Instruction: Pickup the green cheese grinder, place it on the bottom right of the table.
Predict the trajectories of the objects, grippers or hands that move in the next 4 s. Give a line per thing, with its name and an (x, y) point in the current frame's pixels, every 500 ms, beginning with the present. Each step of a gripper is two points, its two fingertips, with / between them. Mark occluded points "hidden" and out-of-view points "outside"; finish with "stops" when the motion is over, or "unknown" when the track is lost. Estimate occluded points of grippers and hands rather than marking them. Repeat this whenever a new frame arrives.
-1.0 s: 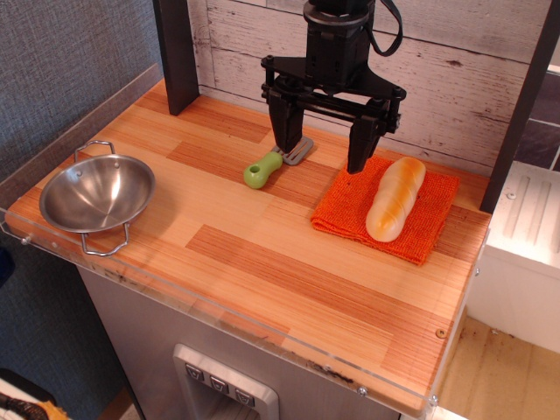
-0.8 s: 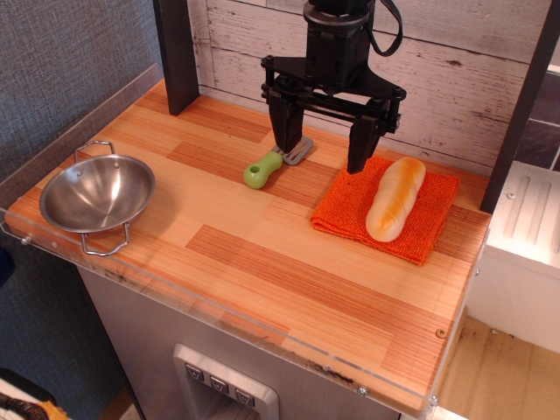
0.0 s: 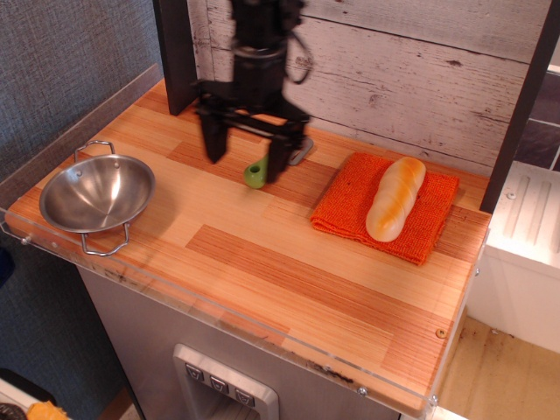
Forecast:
green-handled grey spatula: (278, 162) (278, 162) (285, 165) (288, 168) (333, 172) (357, 265) (361, 293) (363, 303) (364, 305)
black robot gripper: (214, 162)/(272, 181) (233, 160)/(285, 174) (266, 169)/(302, 181) (273, 176)/(297, 185) (315, 182)/(343, 191) (337, 276)/(367, 292) (340, 303)/(371, 319) (335, 308)/(376, 327) (312, 269)/(386, 303)

